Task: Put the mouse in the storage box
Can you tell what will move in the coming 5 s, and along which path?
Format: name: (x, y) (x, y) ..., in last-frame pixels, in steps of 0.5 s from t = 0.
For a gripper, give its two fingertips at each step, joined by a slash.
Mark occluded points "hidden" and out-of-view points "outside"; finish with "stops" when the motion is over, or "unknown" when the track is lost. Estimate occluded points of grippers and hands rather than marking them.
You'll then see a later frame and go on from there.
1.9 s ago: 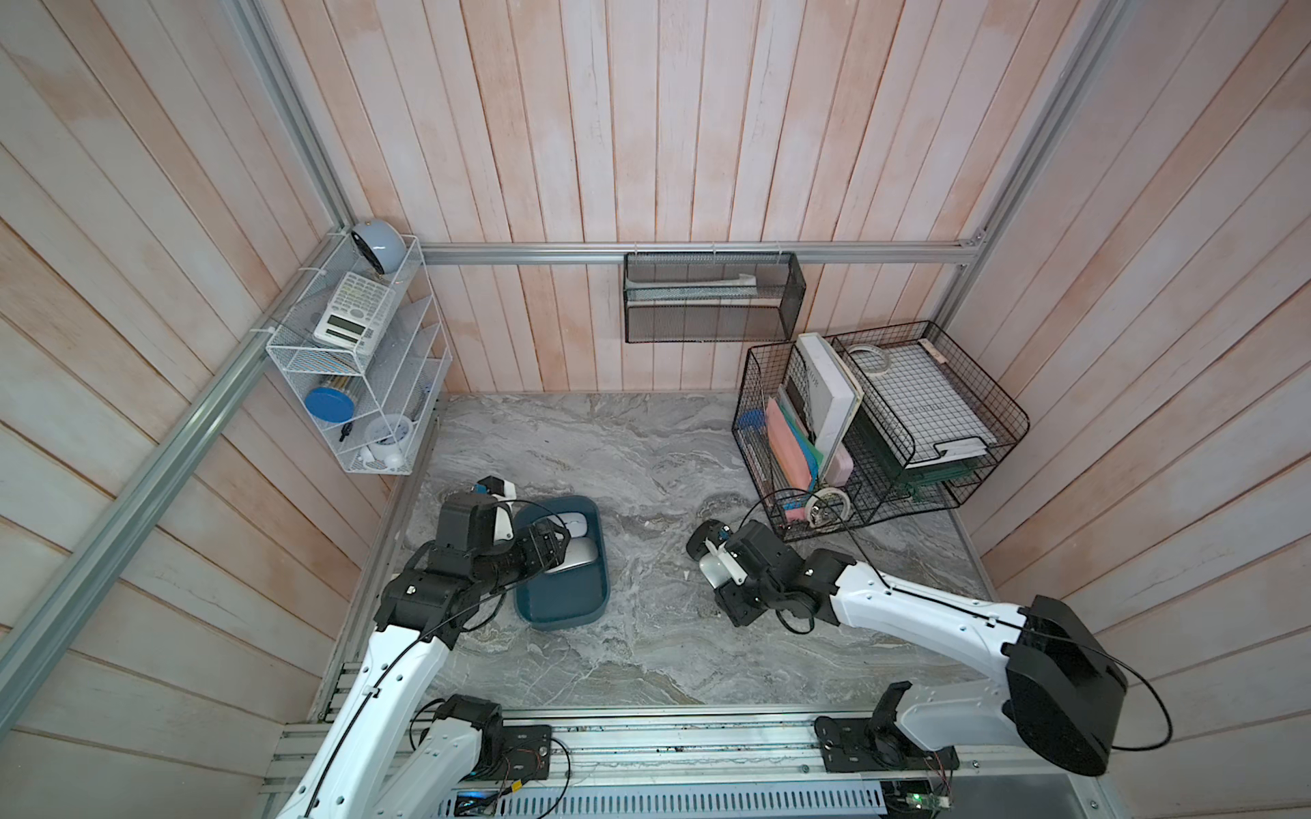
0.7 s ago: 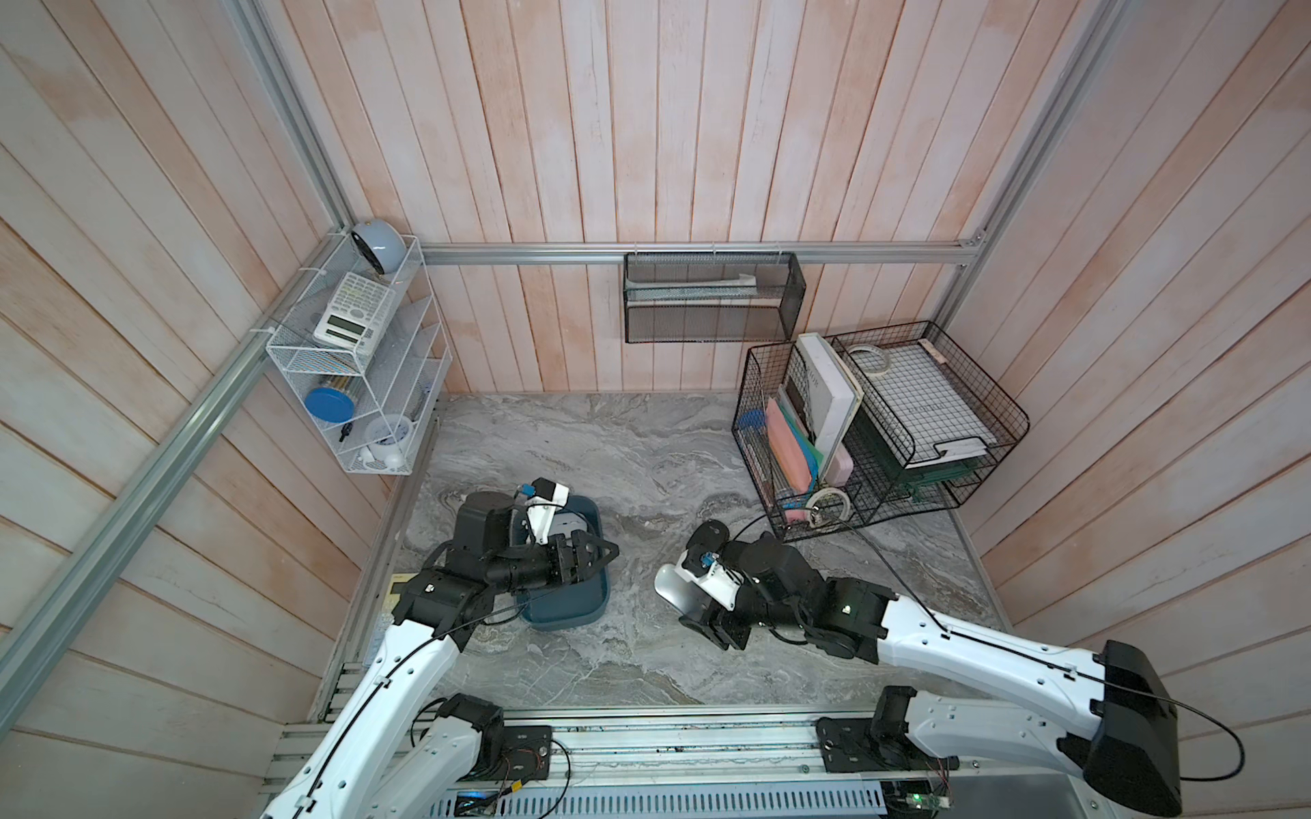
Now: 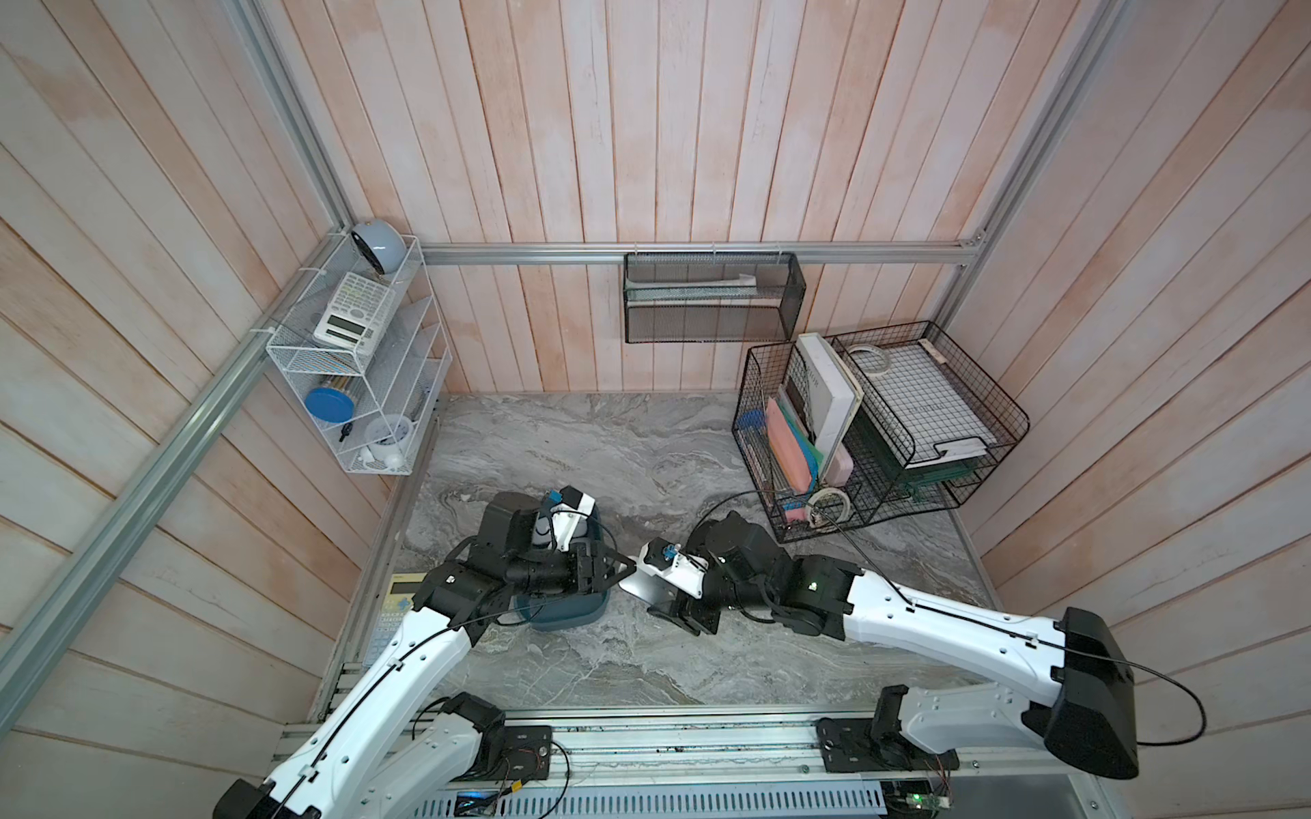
silver mouse: (643, 586) (635, 584) (631, 584) (597, 573) (562, 561) (560, 566) (566, 574) (569, 580) stops
robot's left gripper: (614, 571)/(635, 567) (621, 576)/(637, 573) (623, 576)/(632, 574) (610, 573)/(619, 572) (555, 555)/(567, 551) (557, 553)/(568, 548) (565, 564)/(576, 558) (554, 570)/(587, 552) (534, 568)/(577, 546) (530, 547)/(574, 526) (527, 552)/(572, 533)
robot's right gripper: (649, 611)/(659, 574) (642, 608)/(651, 571) (635, 615)/(648, 561) (640, 607)/(659, 549) (652, 608)/(673, 552) (657, 602)/(682, 548) (657, 601)/(683, 547) (657, 601)/(682, 547) (656, 602)/(682, 548) (670, 574)/(705, 533) (725, 545)/(767, 533)

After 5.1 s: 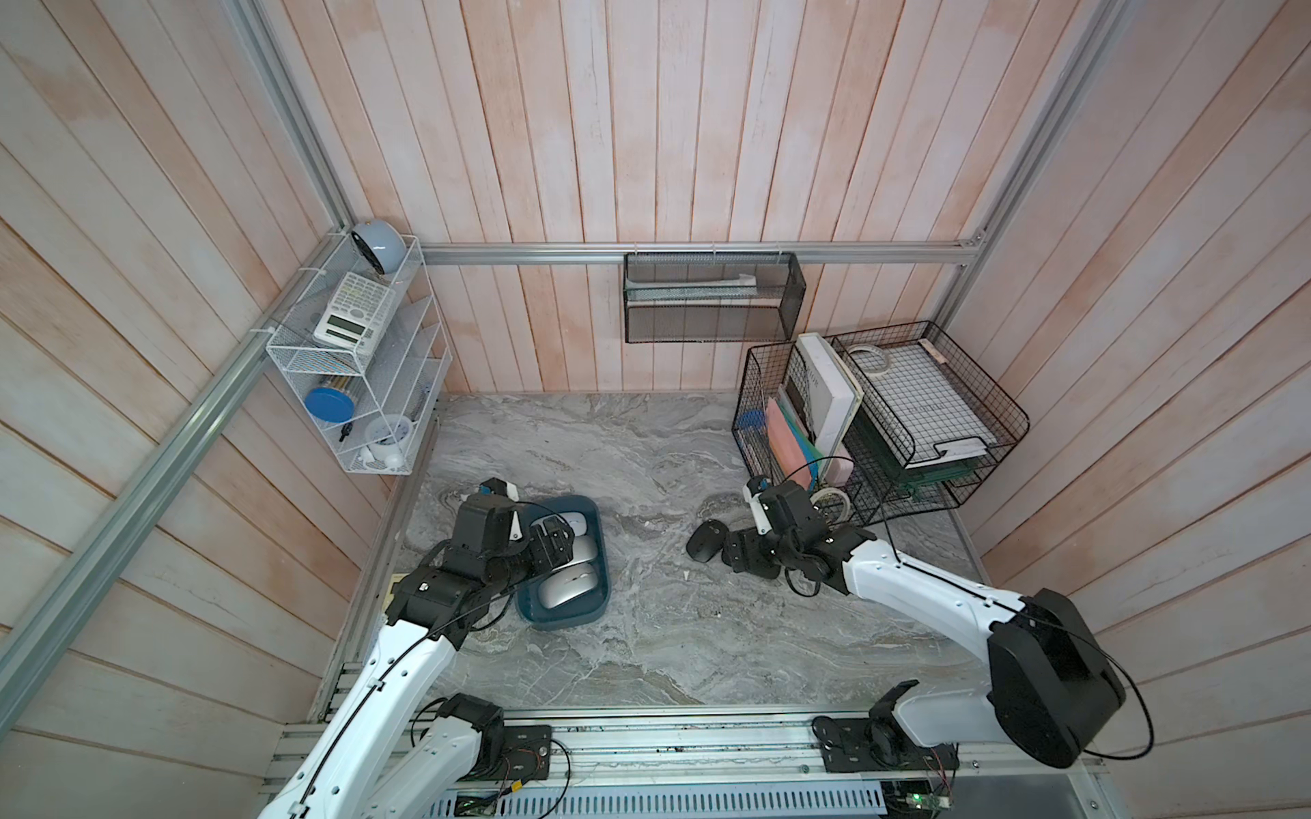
flat black mouse: (756, 563) (756, 563) (753, 568) (747, 586) (739, 588) (736, 585) (727, 567) (702, 577) (691, 587) (678, 596) (672, 604)
robot's left gripper: (527, 552)/(572, 533) (527, 551)/(572, 533) (527, 552)/(572, 533) (527, 553)/(572, 535) (527, 554)/(572, 536) (528, 555)/(572, 536) (537, 555)/(579, 538) (594, 554)/(619, 540) (630, 573)/(653, 565) (646, 590)/(669, 585) (660, 601)/(679, 599)
robot's right gripper: (726, 547)/(768, 536) (718, 555)/(758, 544) (716, 561)/(754, 552) (717, 582)/(755, 570) (725, 600)/(759, 585) (731, 598)/(758, 586) (723, 584)/(748, 569) (702, 603)/(721, 578) (695, 616)/(709, 585) (683, 625)/(694, 591) (673, 630)/(681, 593)

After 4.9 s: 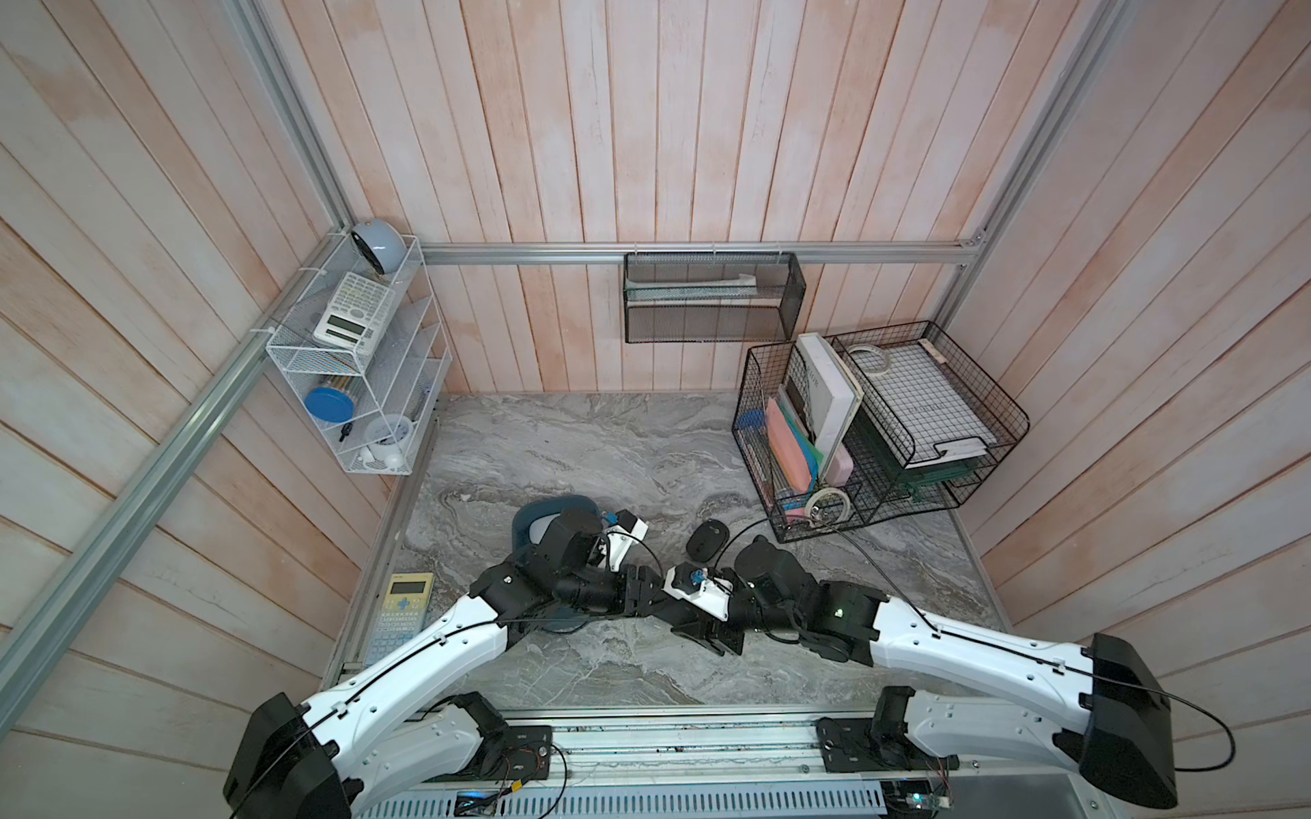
flat black mouse: (672, 604) (670, 605) (636, 574) (579, 533) (559, 524) (555, 522) (558, 524) (561, 524) (566, 532) stops
robot's left gripper: (658, 601)/(679, 598) (663, 598)/(673, 597) (644, 581)/(654, 579) (569, 532)/(579, 525) (553, 523)/(564, 516) (562, 520)/(572, 513) (568, 524)/(577, 517) (565, 521)/(575, 514) (554, 524)/(579, 506) (536, 516)/(566, 495) (526, 518)/(558, 497)
robot's right gripper: (673, 630)/(681, 593) (672, 630)/(682, 590) (673, 629)/(691, 572) (675, 624)/(696, 568) (676, 626)/(697, 570) (677, 623)/(698, 569) (678, 624)/(699, 570) (677, 625)/(698, 571) (677, 626)/(698, 571) (677, 620)/(701, 569) (696, 573)/(739, 540)

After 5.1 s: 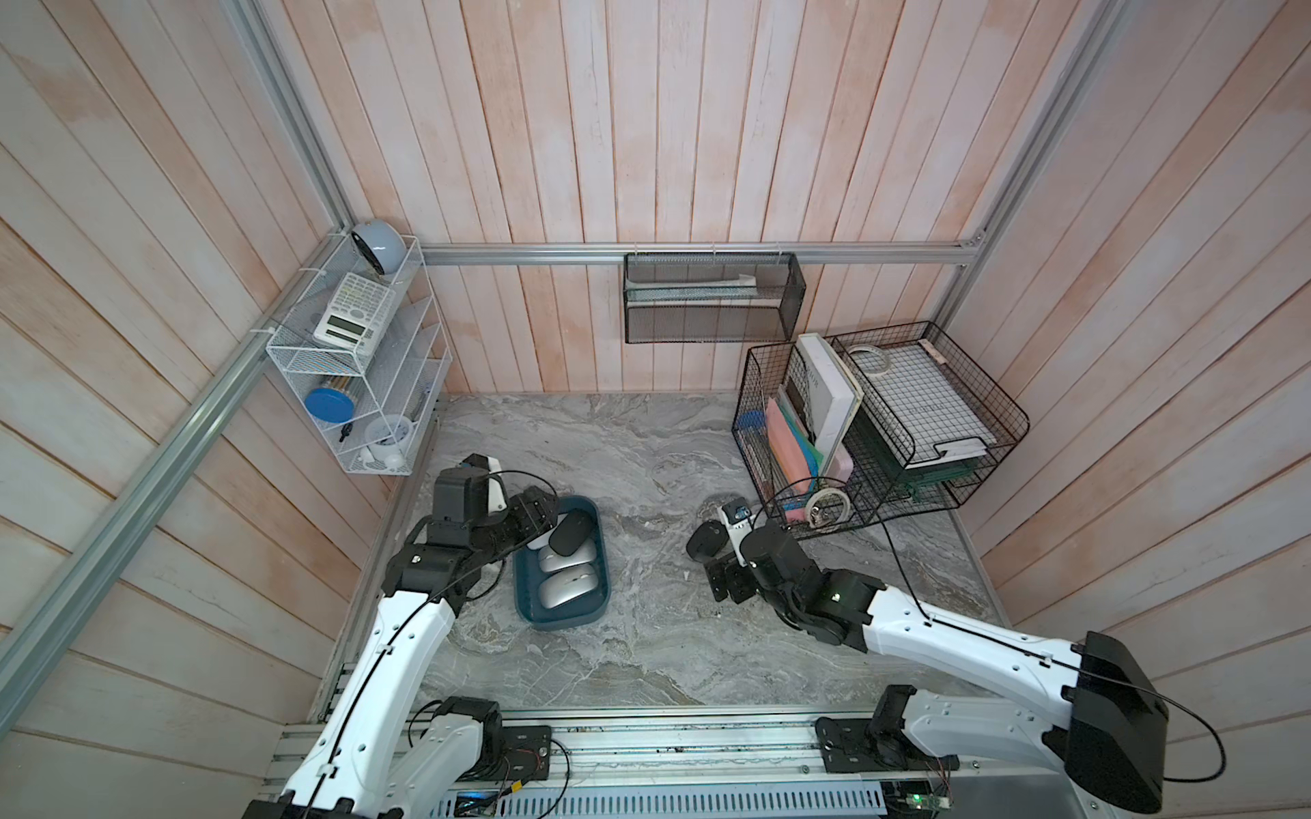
rounded black mouse: (707, 541) (707, 541) (707, 541) (707, 541) (707, 541) (707, 541) (716, 545) (711, 549) (695, 581) (680, 602) (680, 604)
robot's left gripper: (525, 522)/(558, 501) (522, 541)/(559, 523) (523, 544)/(560, 527) (523, 544)/(560, 527) (523, 544)/(560, 527) (523, 545)/(560, 527) (529, 547)/(565, 529) (580, 549)/(606, 535) (602, 559)/(628, 550) (637, 584)/(664, 581) (667, 598)/(693, 598)
robot's right gripper: (703, 560)/(749, 536) (697, 544)/(745, 541) (690, 526)/(737, 537) (690, 531)/(735, 545) (689, 536)/(725, 549) (690, 539)/(720, 548) (709, 560)/(741, 555) (702, 567)/(727, 547) (689, 609)/(702, 576) (680, 630)/(687, 592) (680, 632)/(686, 593)

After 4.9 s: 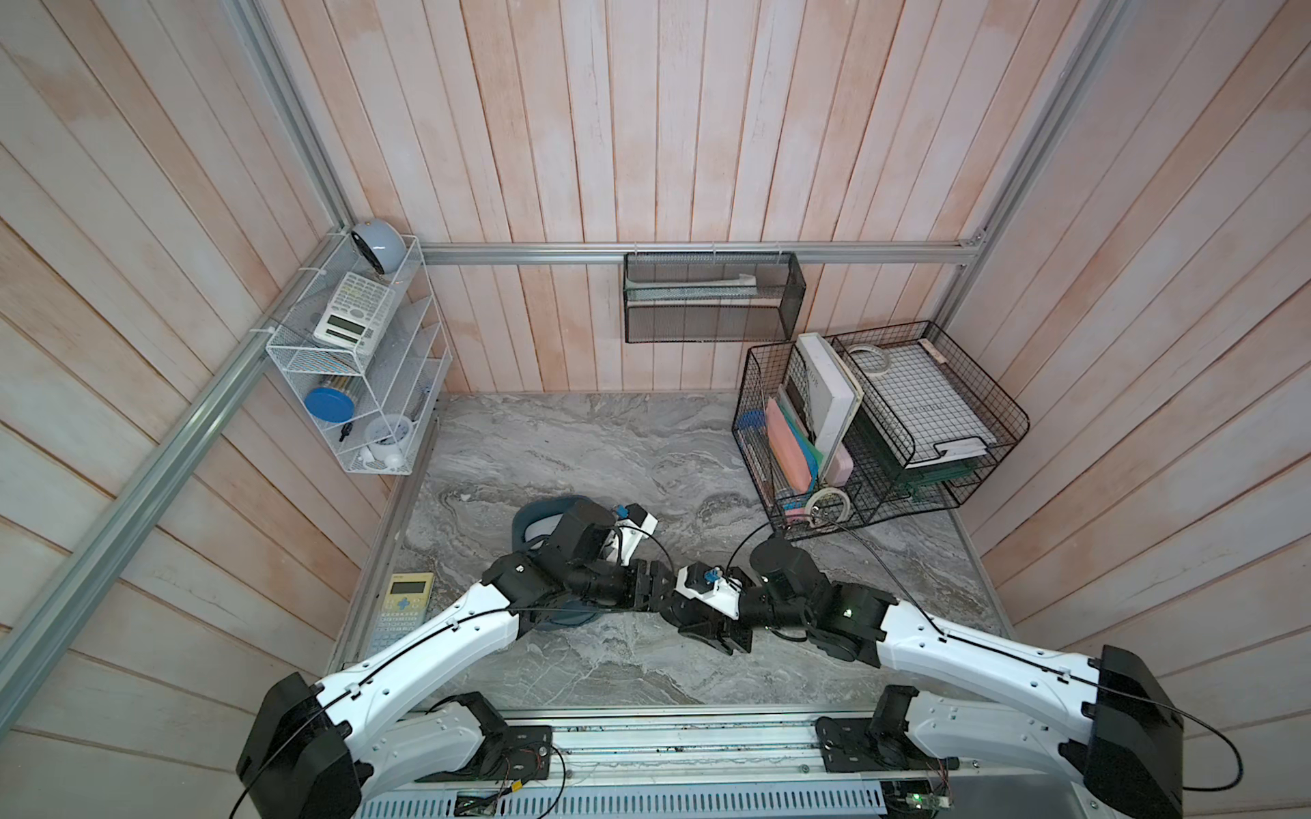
rounded black mouse: (680, 604) (680, 604) (658, 590) (604, 556) (573, 554) (570, 565) stops
robot's left gripper: (661, 595)/(688, 594) (677, 604)/(697, 603) (680, 602)/(694, 601) (612, 549)/(626, 543) (567, 558)/(581, 549) (567, 564)/(581, 555) (560, 566)/(585, 549) (529, 562)/(568, 539) (459, 525)/(507, 498) (441, 540)/(492, 515) (452, 524)/(500, 504)
robot's right gripper: (680, 631)/(687, 593) (680, 632)/(686, 593) (677, 640)/(687, 581) (676, 637)/(687, 578) (675, 635)/(687, 577) (676, 636)/(689, 578) (676, 636)/(689, 579) (676, 634)/(690, 577) (749, 531)/(797, 508) (854, 521)/(911, 534) (852, 516)/(906, 527)

